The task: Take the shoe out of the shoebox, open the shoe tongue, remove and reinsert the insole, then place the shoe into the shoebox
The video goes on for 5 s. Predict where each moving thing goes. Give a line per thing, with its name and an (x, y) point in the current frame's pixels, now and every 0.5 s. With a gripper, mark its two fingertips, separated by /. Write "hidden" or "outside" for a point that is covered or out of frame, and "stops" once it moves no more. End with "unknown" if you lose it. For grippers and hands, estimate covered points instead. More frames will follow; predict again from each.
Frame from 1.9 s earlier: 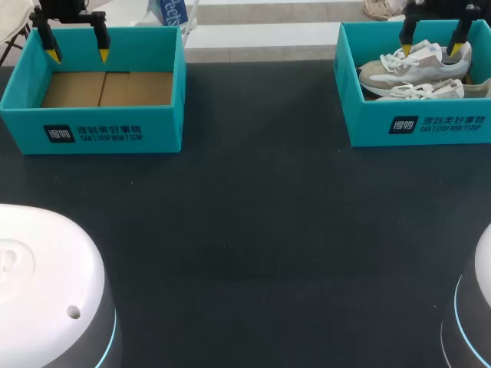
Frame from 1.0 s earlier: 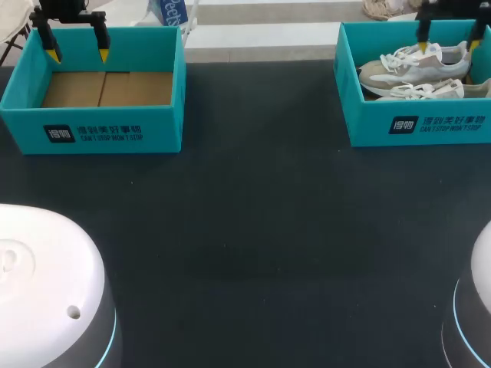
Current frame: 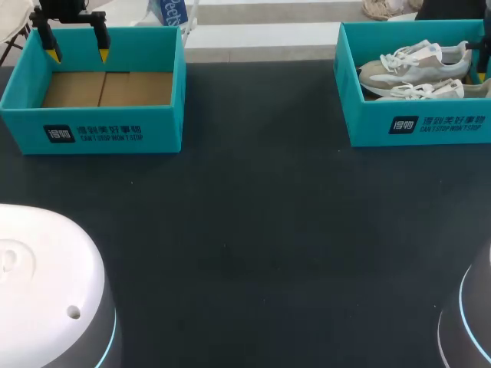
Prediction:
white sneaker: (436, 100) (436, 100) (437, 99) (441, 79) (440, 56) (439, 32) (416, 34) (359, 74) (302, 113) (281, 141) (268, 168)
robot's right gripper: (483, 83)/outside (481, 93)/outside (488, 102)/outside outside outside outside outside (438, 56)/(442, 55) (387, 103)/(392, 102) (358, 141)/(363, 140) (356, 140)/(361, 139)

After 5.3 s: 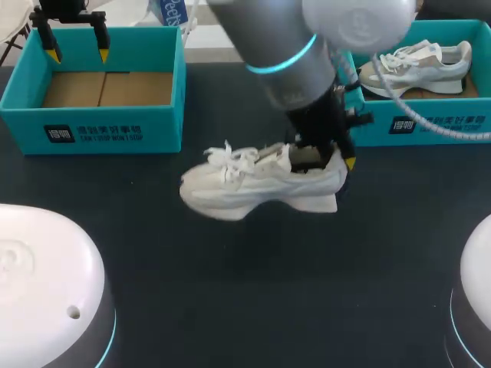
white sneaker: (263, 182) (254, 219) (257, 229) stops
robot's right gripper: (344, 169)/(349, 168) (325, 203)/(329, 202) (327, 215)/(331, 214) (320, 221)/(333, 219) (301, 219)/(340, 200) (298, 224)/(331, 192) (286, 231)/(312, 194) (298, 224)/(307, 181) (304, 225)/(306, 181) (318, 229)/(314, 187) (346, 217)/(336, 178)

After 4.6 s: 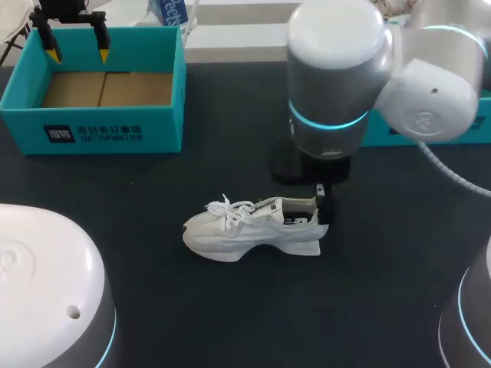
robot's right gripper: (324, 224)/(320, 183) (349, 219)/(337, 180) (355, 222)/(340, 184) (358, 222)/(343, 184) (378, 230)/(366, 194) (378, 239)/(371, 204) (368, 247)/(366, 211) (368, 247)/(366, 212) (358, 247)/(357, 212) (330, 245)/(332, 212) (312, 249)/(315, 216)

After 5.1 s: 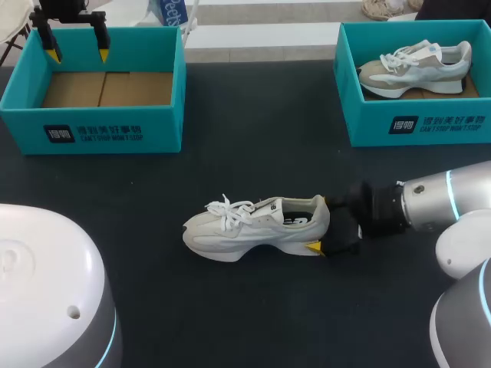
robot's left gripper: (63, 63)/(103, 62) (63, 63)/(103, 62) (63, 63)/(103, 62) (65, 63)/(105, 62) (99, 86)/(140, 78) (141, 103)/(182, 98) (139, 103)/(181, 99) (161, 139)/(205, 135) (200, 184)/(244, 179) (222, 197)/(265, 191) (228, 200)/(271, 197)
robot's right gripper: (308, 249)/(312, 216) (297, 252)/(299, 219) (294, 250)/(296, 221) stops

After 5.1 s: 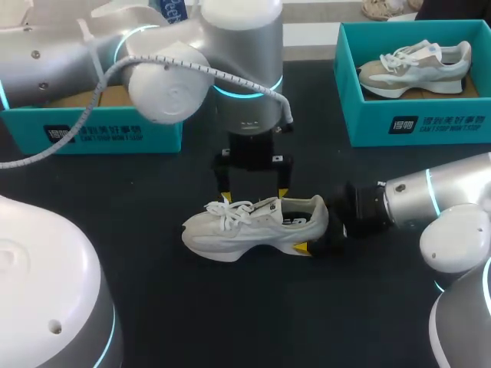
robot's left gripper: (232, 200)/(275, 197) (248, 206)/(291, 205) (245, 214)/(286, 217) (232, 214)/(272, 219) (222, 207)/(262, 213) (202, 210)/(244, 213) (213, 211)/(228, 211) (214, 212)/(216, 212) (195, 229)/(205, 227) (182, 237)/(197, 233) (186, 226)/(208, 221)

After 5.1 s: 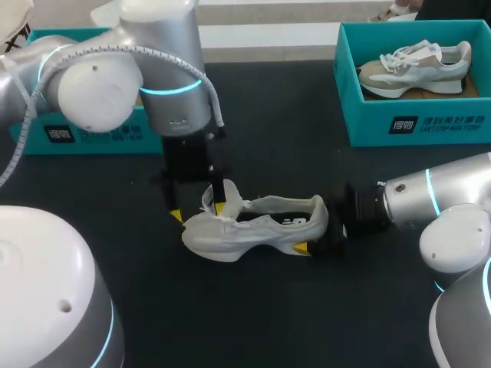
robot's left gripper: (185, 221)/(214, 216) (182, 184)/(225, 189) (212, 152)/(245, 172) (262, 154)/(269, 166) (266, 161)/(266, 161) (273, 192)/(273, 193) (284, 217)/(284, 217) (285, 227)/(285, 228) (282, 235)/(282, 235) (282, 232)/(281, 241) (282, 233)/(281, 240)

